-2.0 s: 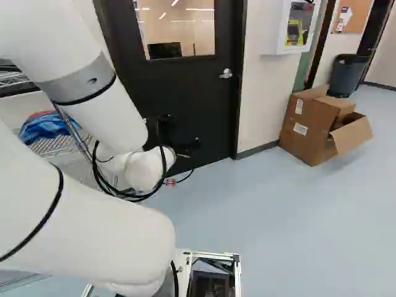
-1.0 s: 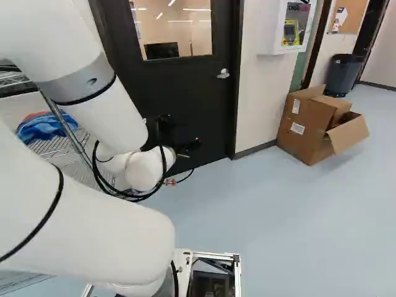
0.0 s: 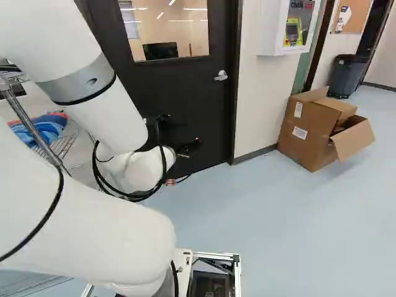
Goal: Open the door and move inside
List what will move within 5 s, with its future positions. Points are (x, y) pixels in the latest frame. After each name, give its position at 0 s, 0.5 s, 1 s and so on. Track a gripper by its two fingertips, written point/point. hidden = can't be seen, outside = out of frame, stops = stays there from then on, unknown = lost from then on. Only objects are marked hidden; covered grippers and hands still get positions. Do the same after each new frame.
black door with window: (166, 85) (161, 87) (152, 90) (142, 93) (132, 97) (136, 98) (146, 99) (143, 100) (140, 101) stops
black robot gripper: (198, 140)/(200, 143) (198, 140)/(200, 143) (198, 140)/(200, 143) (198, 140)/(200, 143) (198, 140)/(200, 143) (198, 140)/(200, 143) (198, 140)/(200, 143) (198, 138)/(201, 141) (199, 135)/(201, 138) (199, 133)/(202, 136) (200, 123)/(203, 126)

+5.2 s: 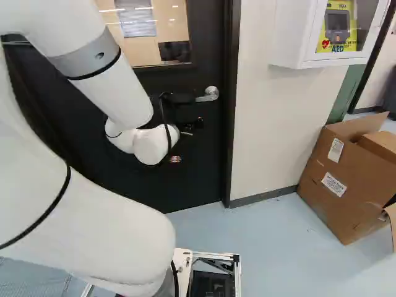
black robot gripper: (200, 119)/(203, 123) (201, 110)/(203, 113) (201, 101)/(204, 104) (201, 93)/(204, 96) (199, 92)/(202, 95) (198, 98)/(200, 101) (198, 104)/(200, 107) (198, 108)/(201, 112) (199, 111)/(201, 114) (199, 108)/(202, 111) (201, 101)/(204, 104)

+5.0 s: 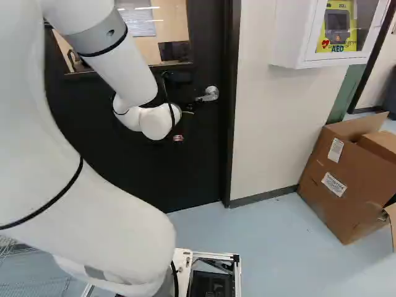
black robot gripper: (201, 101)/(204, 104) (203, 93)/(205, 97) (207, 92)/(209, 95) (208, 95)/(210, 98) (208, 100)/(210, 103) (209, 104)/(211, 107) (210, 108)/(212, 110) (211, 111)/(213, 113) (209, 111)/(212, 113) (207, 109)/(209, 111) (203, 109)/(205, 111)

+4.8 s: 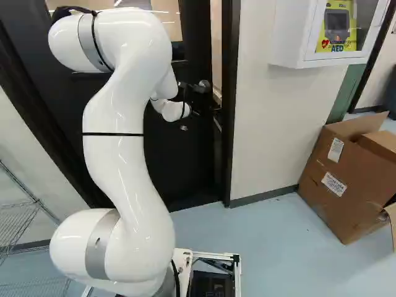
black door with window: (134, 98) (132, 97) (131, 96) (130, 95) (128, 95) (126, 94) stops
black robot gripper: (205, 108)/(207, 111) (199, 109)/(202, 111) (192, 106)/(195, 109) (185, 104)/(188, 106) (178, 101)/(181, 103) (178, 101)/(180, 104) (177, 102)/(180, 104) (178, 103)/(180, 106) (180, 105)/(182, 108) (183, 109)/(185, 111) (186, 113)/(189, 116)

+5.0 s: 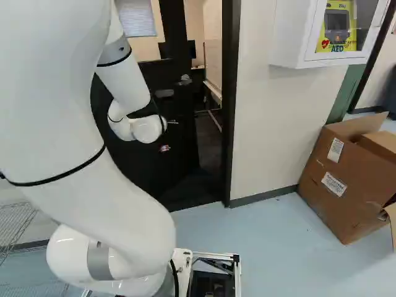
black door with window: (124, 93) (124, 93) (124, 93) (124, 93) (124, 93) (124, 93) (130, 94) (140, 96) (152, 98) (160, 101) (164, 103)
black robot gripper: (186, 113)/(189, 116) (191, 118)/(193, 121) (196, 124)/(198, 127) (197, 127)/(199, 130) stops

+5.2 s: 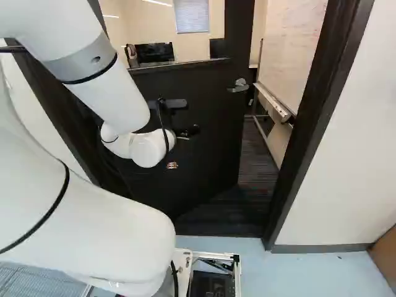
black door with window: (165, 104) (166, 106) (166, 108) (166, 108) (166, 108) (165, 108) (163, 107) (157, 105) (151, 103) (144, 102) (137, 100)
black robot gripper: (197, 127)/(199, 130) (197, 127)/(199, 130) (197, 127)/(199, 130) (197, 127)/(200, 130) (200, 128)/(202, 131) (202, 129)/(204, 132) (201, 129)/(202, 132) (195, 127)/(197, 130) (189, 124)/(191, 127) (183, 121)/(185, 123) (177, 118)/(179, 120)

